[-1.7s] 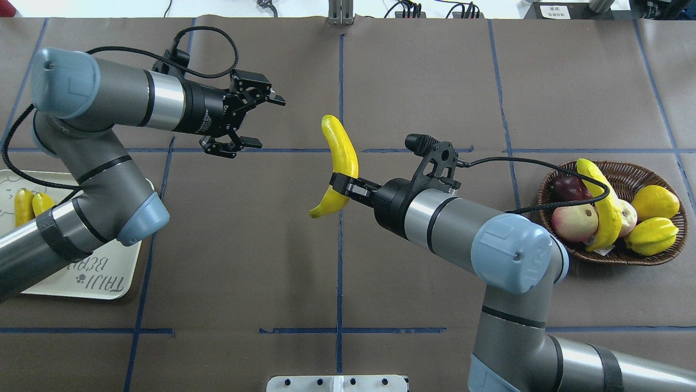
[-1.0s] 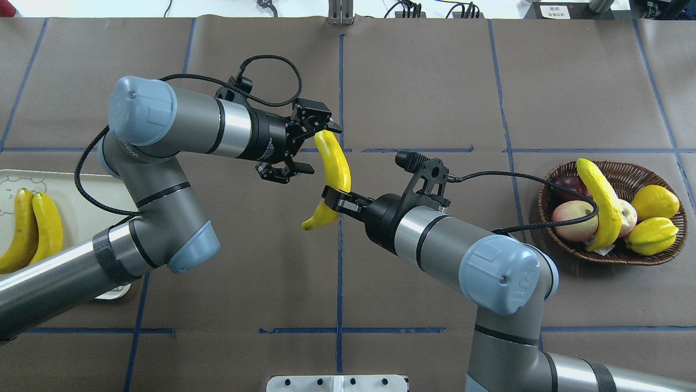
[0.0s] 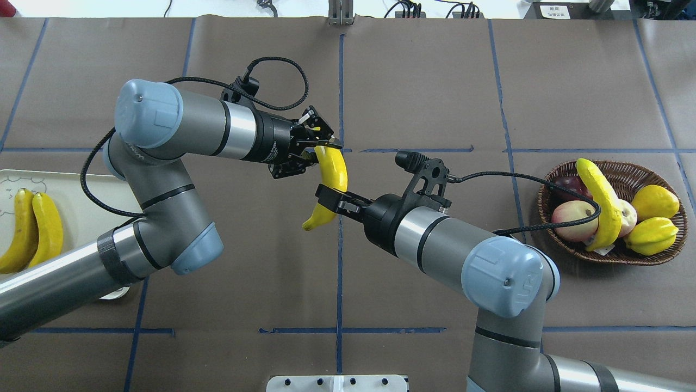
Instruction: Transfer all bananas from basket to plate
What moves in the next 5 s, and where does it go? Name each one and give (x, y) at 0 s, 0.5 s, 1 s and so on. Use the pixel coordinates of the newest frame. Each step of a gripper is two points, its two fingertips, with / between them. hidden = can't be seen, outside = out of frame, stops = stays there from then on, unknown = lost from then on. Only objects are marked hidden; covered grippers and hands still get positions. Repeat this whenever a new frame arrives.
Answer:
smooth yellow banana: (332, 183) (302, 176) (248, 174) (149, 189) (92, 215) (77, 223) (79, 227) (82, 230) stops
robot's left gripper: (329, 160)/(339, 146) (324, 155)/(334, 141) (255, 147)/(265, 136) (152, 170)/(164, 163) (100, 196)/(113, 191) (80, 203)/(95, 199) (58, 202)/(94, 195) (62, 201)/(98, 193) (65, 200)/(101, 192) (70, 198)/(106, 190) (72, 197)/(107, 189)
robot's right gripper: (319, 190)/(343, 197) (315, 183)/(354, 195) (361, 143)/(398, 160) (480, 109)/(513, 124) (536, 110)/(568, 118) (556, 114)/(588, 120) (569, 126)/(602, 129) (597, 151)/(630, 152) (608, 171)/(641, 172) (597, 198)/(629, 197) (586, 209)/(618, 207)

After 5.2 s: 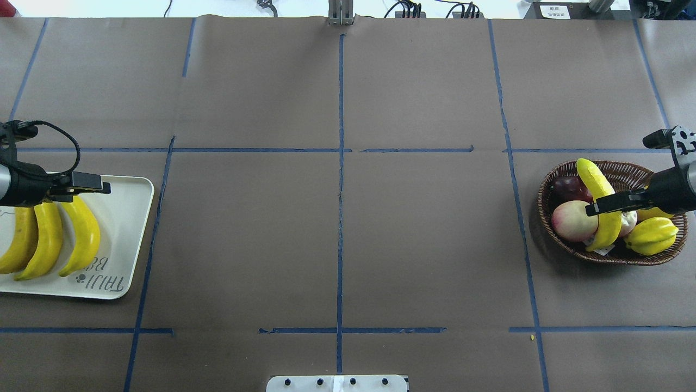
greenish-yellow banana: (604, 205) (603, 205) (603, 201) (600, 179) (544, 141) (420, 166) (365, 192) (339, 211) (341, 218) (343, 224) (335, 216)
robot's left gripper: (72, 197)/(108, 189) (76, 195)/(112, 186) (80, 194)/(115, 185) (86, 191)/(121, 182) (120, 183)/(152, 167) (199, 160)/(223, 129) (270, 175)/(295, 142) (314, 187)/(342, 155) (332, 204)/(360, 178) (345, 198)/(356, 188) (343, 193)/(353, 183)
robot's right gripper: (587, 211)/(617, 208) (596, 218)/(617, 216) (600, 218)/(612, 217) (612, 202)/(623, 202) (542, 150)/(553, 155) (402, 171)/(414, 177) (345, 225)/(358, 226) (329, 235)/(343, 235) (327, 235)/(341, 235) (327, 234)/(342, 235) (319, 231)/(357, 233)

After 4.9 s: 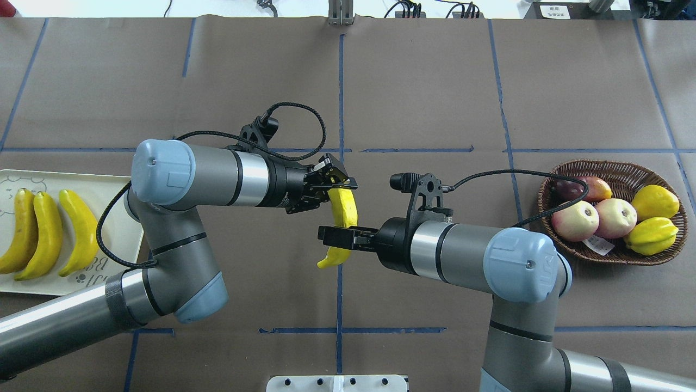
greenish-yellow banana: (341, 221) (310, 198) (213, 211) (107, 230) (104, 231) (121, 225) (136, 220) stops
robot's left gripper: (344, 194)/(354, 185) (315, 170)/(325, 160) (202, 174)/(212, 166) (110, 211)/(122, 204) (87, 208)/(100, 201) (76, 202)/(98, 193) (63, 197)/(101, 182) (39, 181)/(79, 170) outside outside outside
robot's right gripper: (320, 232)/(355, 234) (330, 221)/(368, 224) (387, 188)/(423, 195) (458, 138)/(496, 148) (513, 129)/(554, 133) (533, 132)/(573, 133) (555, 136)/(595, 134) (589, 142)/(630, 136) (683, 146)/outside outside outside

